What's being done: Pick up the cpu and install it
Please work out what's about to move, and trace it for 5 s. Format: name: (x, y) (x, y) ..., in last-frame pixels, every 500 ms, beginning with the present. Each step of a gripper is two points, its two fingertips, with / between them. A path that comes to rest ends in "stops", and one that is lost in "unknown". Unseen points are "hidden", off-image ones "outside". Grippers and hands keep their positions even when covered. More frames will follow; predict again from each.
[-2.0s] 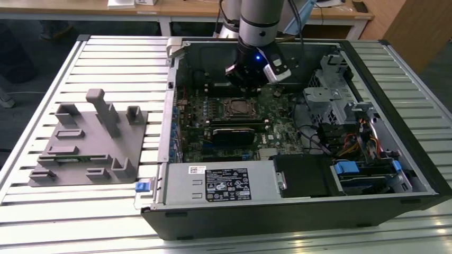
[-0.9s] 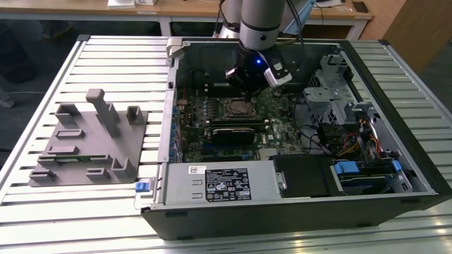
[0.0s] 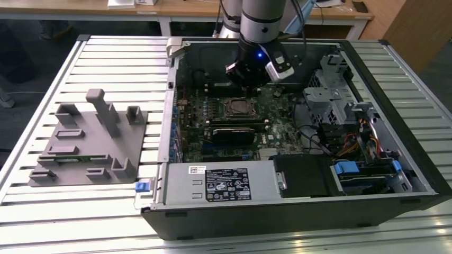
gripper: (247, 98)/(247, 98) (247, 98)/(247, 98) (248, 101)/(247, 101) (248, 104)/(248, 104) (247, 106)/(247, 106) (247, 109)/(247, 109) (248, 112)/(247, 112) (245, 113)/(245, 113) (240, 114)/(240, 114) (238, 115)/(238, 115) (238, 118)/(237, 118)

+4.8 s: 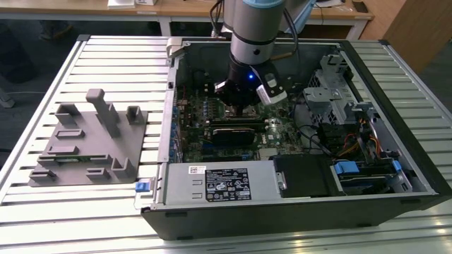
gripper: (238, 117)/(238, 117) (237, 118)/(237, 118) (237, 118)/(237, 118) (237, 119)/(236, 119) (233, 119)/(233, 119) (229, 120)/(229, 120) (226, 120)/(226, 120) stops

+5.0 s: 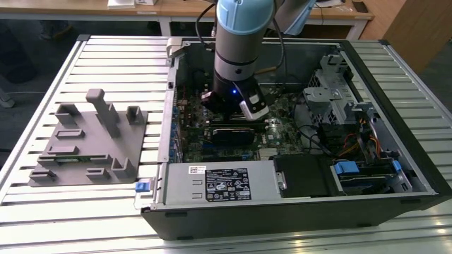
gripper: (226, 121)/(225, 121) (225, 121)/(225, 121) (225, 120)/(225, 120) (225, 120)/(224, 120) (224, 120)/(224, 120) (223, 120)/(223, 120) (223, 120)/(223, 120) (223, 119)/(223, 119) (223, 117)/(223, 117) (224, 114)/(223, 114) (224, 112)/(223, 112)

